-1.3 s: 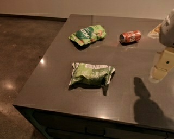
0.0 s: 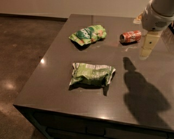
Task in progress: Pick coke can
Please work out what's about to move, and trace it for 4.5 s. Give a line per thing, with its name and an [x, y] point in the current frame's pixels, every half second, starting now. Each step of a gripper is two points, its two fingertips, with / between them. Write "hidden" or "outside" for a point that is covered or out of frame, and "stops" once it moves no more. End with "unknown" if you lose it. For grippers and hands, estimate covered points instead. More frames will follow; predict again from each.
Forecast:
red coke can: [130, 37] [130, 37] [130, 37] [130, 37] [130, 37] [130, 37] [130, 37] [130, 36] [128, 32] [124, 32]
robot gripper: [143, 58]/[134, 22] [143, 50]/[131, 19] [142, 45]/[127, 20] [141, 45]/[123, 23] [140, 46]/[121, 26] [139, 46]/[120, 28] [136, 45]/[121, 31] [131, 42]/[124, 32] [127, 37]/[123, 29] [123, 37]/[119, 28]

